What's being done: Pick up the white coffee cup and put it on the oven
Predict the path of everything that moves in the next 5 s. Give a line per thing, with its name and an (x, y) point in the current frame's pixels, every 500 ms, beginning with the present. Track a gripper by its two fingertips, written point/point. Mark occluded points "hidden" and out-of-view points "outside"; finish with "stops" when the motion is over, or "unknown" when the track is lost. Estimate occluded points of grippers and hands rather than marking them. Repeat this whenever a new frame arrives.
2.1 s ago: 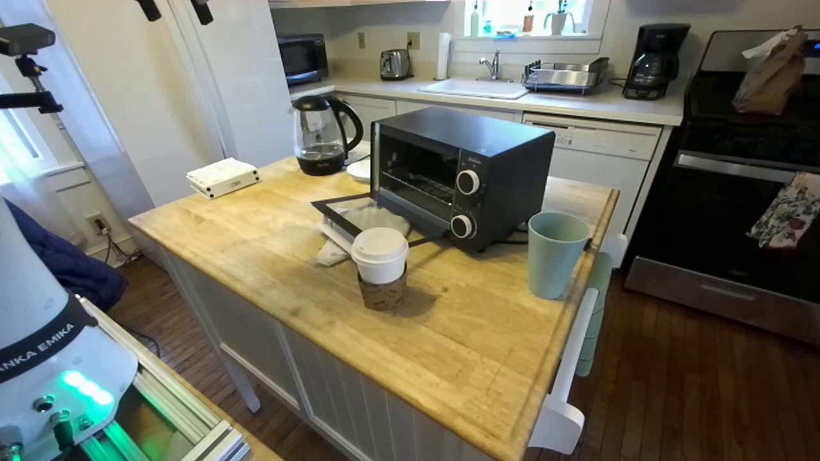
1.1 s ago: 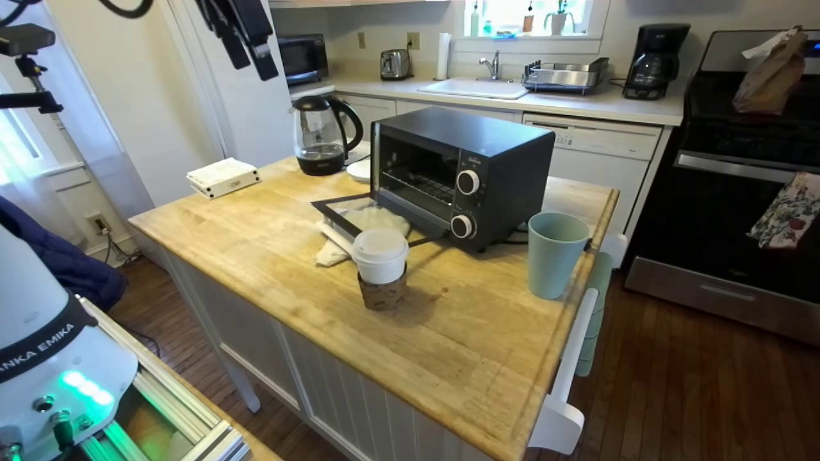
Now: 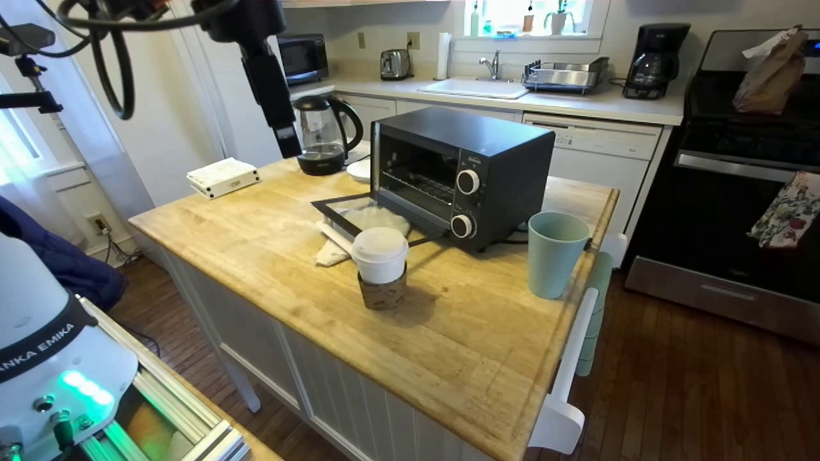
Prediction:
gripper: (294, 155)/(284, 130) (331, 199)/(325, 169) (343, 238)/(345, 206) (346, 244)/(349, 213) (362, 266)/(364, 232) (378, 275)/(381, 240) (365, 269)/(374, 231) (352, 277)/(366, 239) (359, 277)/(375, 241) (365, 278)/(379, 248) (375, 277)/(379, 268)

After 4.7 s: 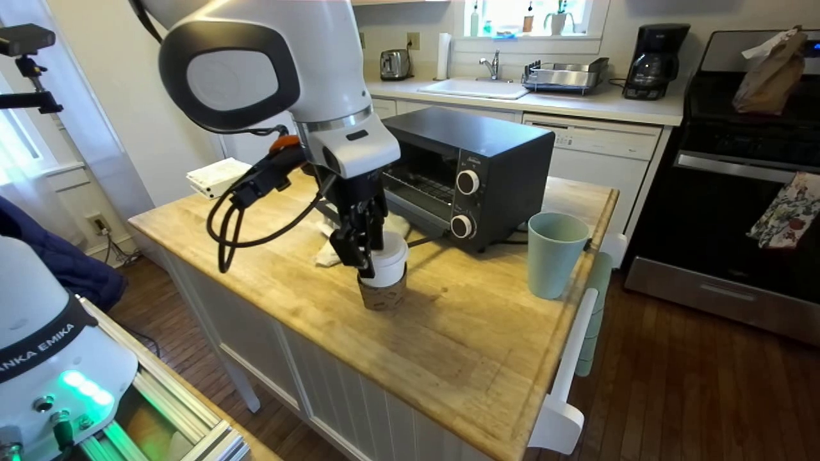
gripper: (369, 276)/(379, 252) (379, 276)/(381, 272) (382, 267)/(382, 267) (383, 247)/(384, 243) (367, 252)/(373, 228) (358, 264)/(376, 224) (359, 269)/(376, 232) (372, 272)/(382, 249) (379, 267)/(388, 245) (385, 260)/(388, 252) (386, 256)/(387, 254)

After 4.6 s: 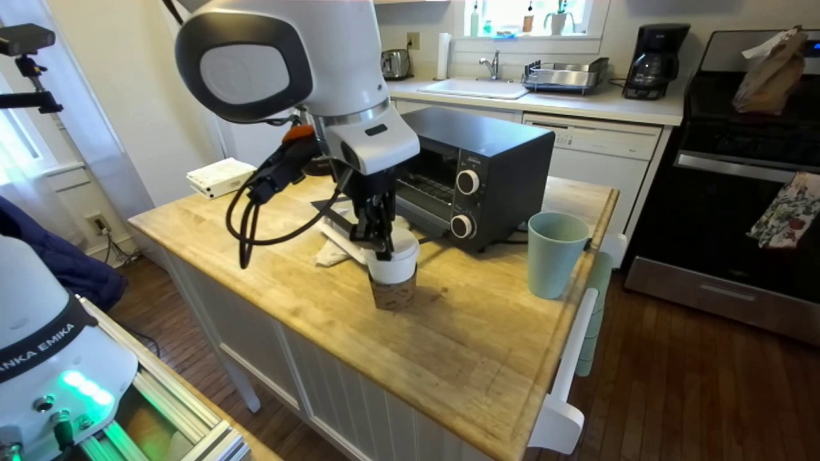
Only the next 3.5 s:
white coffee cup: (392, 262) (390, 249) (388, 236) (409, 173) (430, 111) (451, 55) (462, 84) (465, 96)
gripper: (386, 258)/(388, 254) (386, 253)/(387, 252) (385, 223)/(386, 221) (399, 155)/(399, 153) (425, 24)/(425, 23) (458, 24)/(457, 23) (471, 58)/(470, 58) (477, 70)/(473, 67)

